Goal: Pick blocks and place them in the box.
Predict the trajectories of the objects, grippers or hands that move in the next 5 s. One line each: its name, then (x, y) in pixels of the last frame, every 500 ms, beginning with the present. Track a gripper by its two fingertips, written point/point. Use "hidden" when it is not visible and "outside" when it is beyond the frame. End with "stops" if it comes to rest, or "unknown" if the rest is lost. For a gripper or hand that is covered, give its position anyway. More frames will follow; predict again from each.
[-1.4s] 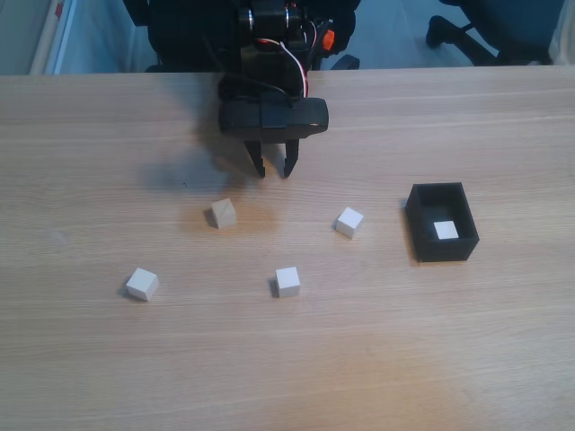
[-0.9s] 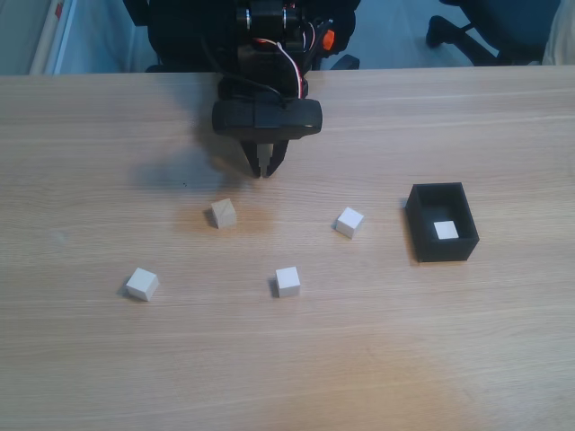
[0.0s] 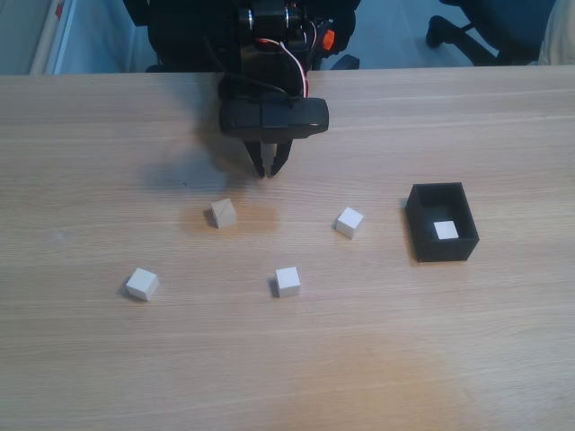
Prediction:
white cube: (224, 214) (224, 214) (224, 214) (224, 214) (225, 214) (226, 213) (270, 204) (383, 184) (451, 183) (445, 219) (447, 222)
gripper: (265, 175)/(265, 175) (260, 161)/(271, 161) (235, 190)/(260, 190) (212, 206)/(235, 206) (209, 215)/(232, 215) (220, 221)/(232, 221) (242, 212)/(252, 211) (392, 190)/(403, 186) (451, 185)/(461, 180) (422, 189)/(432, 185) (333, 188)/(349, 188)

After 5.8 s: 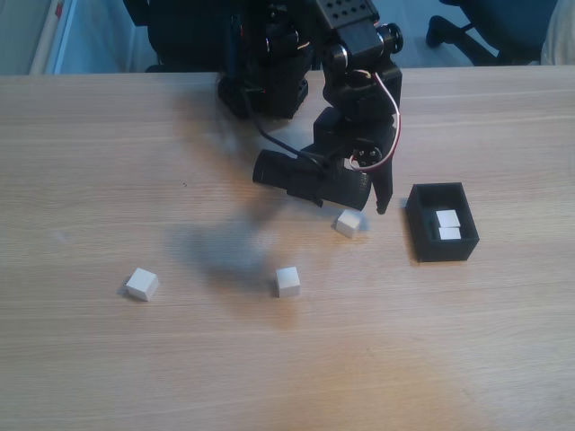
white cube: (349, 223) (349, 223) (344, 221) (376, 207) (409, 193) (441, 179) (433, 224) stops
gripper: (349, 207)/(376, 215) (336, 215)/(362, 225) (333, 222)/(355, 230) (335, 225)/(344, 228) (405, 191)/(416, 190) (436, 191)/(450, 189) (417, 200)/(431, 198) (330, 203)/(336, 202) (310, 240)/(323, 238) (282, 263)/(313, 260) (270, 280)/(306, 278)

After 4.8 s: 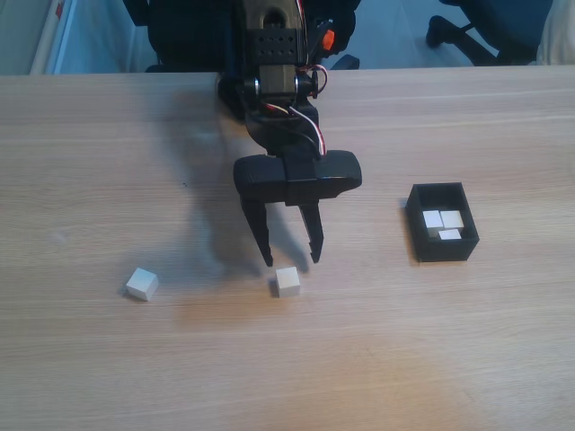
white cube: (287, 282) (287, 282) (287, 282) (290, 280) (379, 225) (428, 195) (444, 206) stops
gripper: (275, 273)/(310, 270) (272, 286)/(305, 284) (268, 294)/(301, 293) (275, 292)/(286, 291) (373, 240)/(384, 237) (429, 199)/(439, 194) (428, 204)/(452, 194) (345, 222)/(345, 222) (235, 217)/(235, 217) (171, 218)/(171, 218) (146, 251)/(159, 257)

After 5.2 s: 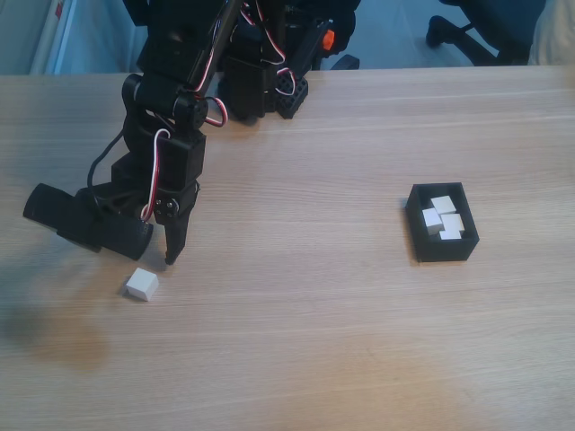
white cube: (142, 284) (142, 284) (138, 283) (138, 281) (218, 250) (340, 199) (423, 177) (438, 192) (430, 198) stops
gripper: (144, 258)/(162, 266) (141, 270)/(168, 282) (125, 285)/(154, 297) (122, 284)/(131, 288) (197, 261)/(208, 263) (349, 201)/(360, 198) (427, 182)/(437, 177) (442, 201)/(458, 195) (401, 200)/(402, 200) (309, 183)/(309, 183) (276, 178)/(276, 178)

